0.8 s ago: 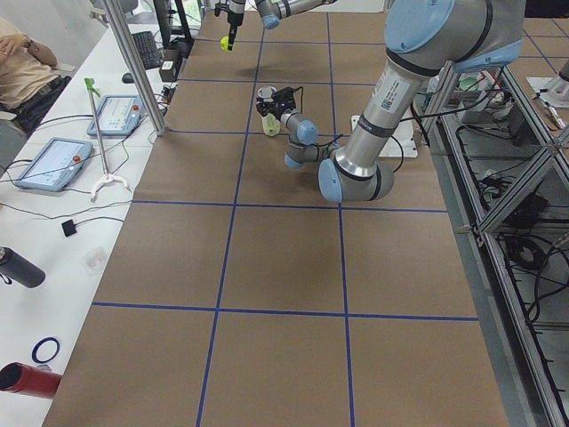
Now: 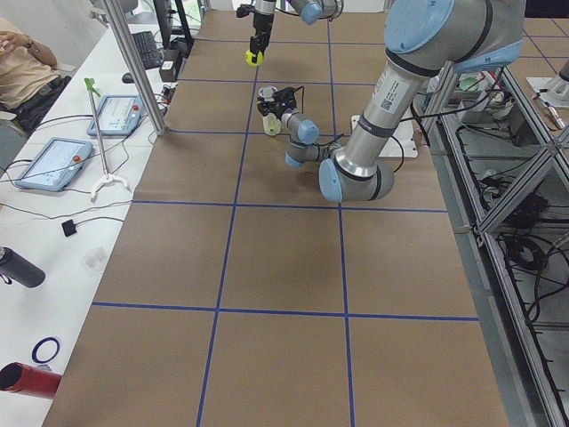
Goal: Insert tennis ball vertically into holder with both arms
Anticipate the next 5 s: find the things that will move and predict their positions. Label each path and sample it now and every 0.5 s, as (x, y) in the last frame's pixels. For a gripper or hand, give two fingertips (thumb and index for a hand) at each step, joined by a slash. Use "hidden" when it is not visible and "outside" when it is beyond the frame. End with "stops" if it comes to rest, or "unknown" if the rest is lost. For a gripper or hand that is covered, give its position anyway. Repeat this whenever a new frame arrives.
yellow tennis ball: (254, 58) (261, 82) (267, 106) (270, 117) (271, 117) (271, 117) (272, 116) (274, 115) stops
robot's left gripper: (259, 98)/(274, 92) (259, 98)/(274, 91) (259, 97)/(275, 91) (259, 97)/(275, 91) (259, 96)/(275, 90) (260, 96)/(275, 89) (260, 95)/(275, 89) (261, 86)/(278, 79) (262, 78)/(280, 71) (262, 68)/(281, 60) (238, 87)/(259, 81)
robot's right gripper: (256, 64)/(262, 60) (271, 77)/(277, 72) (271, 78)/(280, 71) (271, 78)/(280, 71) (262, 67)/(270, 59) (248, 40)/(252, 31) (247, 17)/(247, 8) (249, 10)/(247, 2) (250, 11)/(248, 3) (258, 12)/(257, 4) (271, 8)/outside

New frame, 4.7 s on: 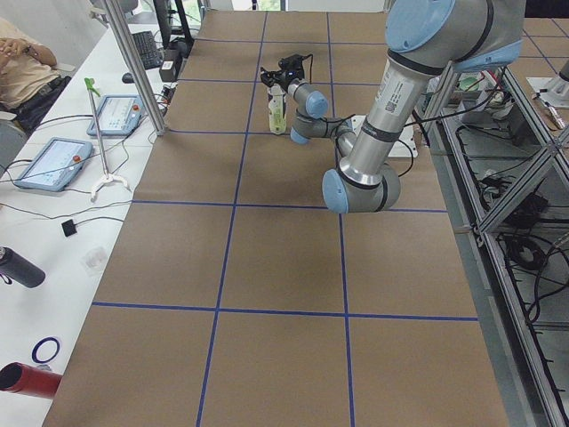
human hand on the left: (20, 48)/(11, 55) (19, 48)/(10, 55) (18, 47)/(9, 55) (18, 47)/(9, 54) (18, 47)/(9, 54) (18, 47)/(9, 54) (18, 47)/(9, 54) (18, 47)/(9, 54) (17, 47)/(15, 52) (16, 48)/(21, 50) (27, 54)/(36, 57)
robot's left gripper: (259, 68)/(278, 61) (224, 103)/(245, 97) (191, 156)/(215, 143) (167, 216)/(194, 200) (177, 276)/(200, 252) (207, 332)/(223, 301) (233, 334)/(242, 301) (236, 317)/(244, 284) (232, 314)/(241, 281) (229, 305)/(240, 273) (229, 306)/(240, 274)
robot's right gripper: (261, 11)/(261, 3) (275, 7)/outside (281, 9)/(279, 1) (281, 9)/(279, 1) stops

